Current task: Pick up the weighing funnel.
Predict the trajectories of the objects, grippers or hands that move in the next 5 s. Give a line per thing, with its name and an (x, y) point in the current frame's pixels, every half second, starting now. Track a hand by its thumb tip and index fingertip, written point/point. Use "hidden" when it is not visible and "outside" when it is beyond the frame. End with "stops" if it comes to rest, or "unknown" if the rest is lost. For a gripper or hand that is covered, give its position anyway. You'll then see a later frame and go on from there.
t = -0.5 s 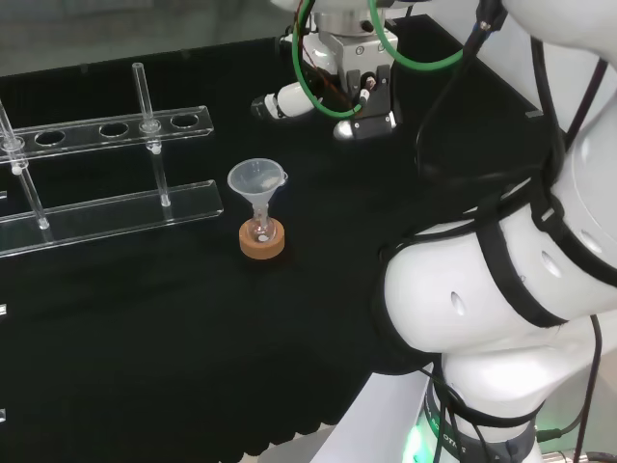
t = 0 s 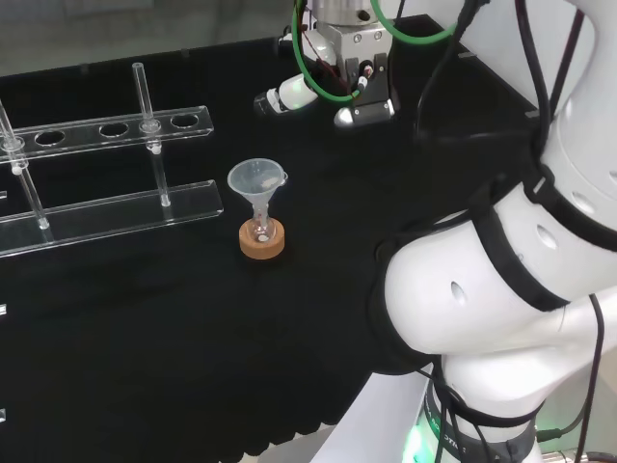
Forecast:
five-fingered robot hand: (259, 104)/(340, 132) (264, 104)/(333, 123) (269, 104)/(326, 114) (278, 121)/(328, 122) (285, 142)/(334, 145) (284, 164)/(336, 168) (281, 177)/(332, 182) (276, 184)/(321, 188) (274, 186)/(319, 189) (273, 189)/(316, 193) (272, 192)/(309, 196)

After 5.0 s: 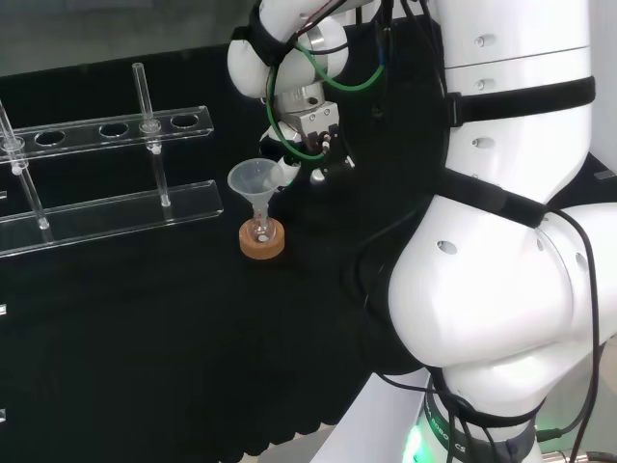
small clear weighing funnel: (272, 181) (272, 181) (272, 181) (272, 181) (272, 181) (272, 181) (272, 181) (271, 181) (268, 179) (271, 167) (281, 152)
five-fingered robot hand: (272, 192)/(309, 196) (272, 194)/(307, 197) (272, 196)/(305, 199) (272, 197)/(301, 200) (272, 197)/(298, 200) (273, 198)/(295, 200) (274, 198)/(290, 199) (273, 196)/(285, 198) (275, 193)/(283, 195) (285, 181)/(294, 184) (296, 168)/(306, 171)

